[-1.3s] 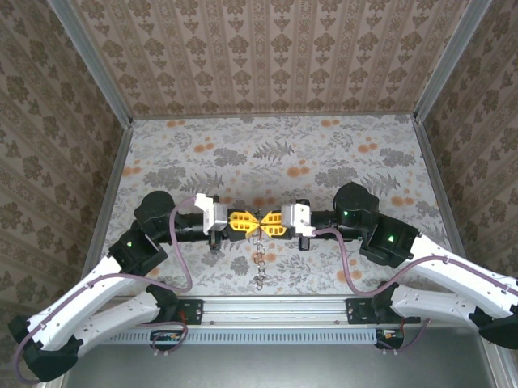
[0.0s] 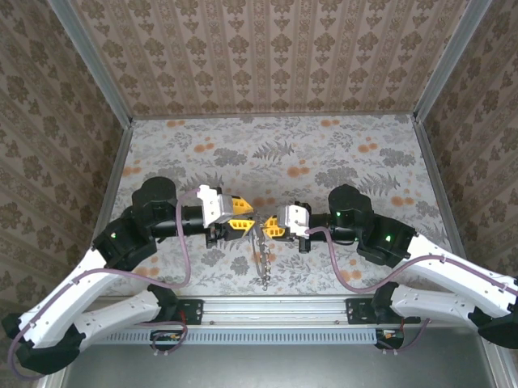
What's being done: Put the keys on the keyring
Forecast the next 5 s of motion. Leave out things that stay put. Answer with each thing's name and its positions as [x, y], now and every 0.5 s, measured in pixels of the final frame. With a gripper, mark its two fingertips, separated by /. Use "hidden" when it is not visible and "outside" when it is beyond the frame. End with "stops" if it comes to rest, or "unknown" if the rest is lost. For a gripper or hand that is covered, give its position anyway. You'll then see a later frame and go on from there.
robot's left gripper: [252, 211]/[254, 222] [257, 217]/[258, 229] [257, 226]/[257, 226] [256, 224]/[256, 224] [255, 219]/[255, 219] [256, 219]/[256, 220] [255, 213]/[257, 225] [259, 226]/[259, 226] stops

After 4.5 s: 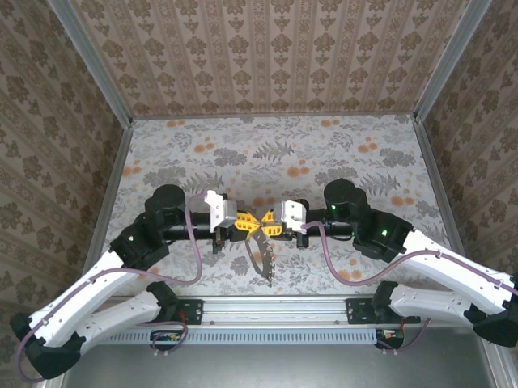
metal keyring plate with small rings: [260, 247] [259, 246] [261, 242] [259, 243] [260, 244] [258, 247] [257, 242] [256, 238] [257, 244] [266, 242] [270, 238]
key with red tag: hidden hidden [263, 225] [261, 228] hidden hidden [261, 230] hidden hidden hidden [278, 218]
robot's left gripper: [259, 226]/[259, 226] [259, 223]/[259, 223] [257, 219]/[257, 219] [257, 222]/[257, 222] [257, 224]/[257, 224] [257, 225]/[257, 225] [256, 221]/[256, 221] [251, 224]/[251, 224] [253, 232]/[253, 232] [272, 222]/[272, 222] [274, 212]/[280, 216]
robot's right gripper: [262, 229]/[262, 222] [262, 227]/[262, 223] [269, 224]/[269, 219] [272, 225]/[272, 219] [263, 231]/[263, 226] [264, 229]/[264, 222] [266, 226]/[267, 216] [285, 204]/[295, 193] [306, 184]/[324, 175] [320, 185]/[340, 178] [322, 186]/[352, 178]

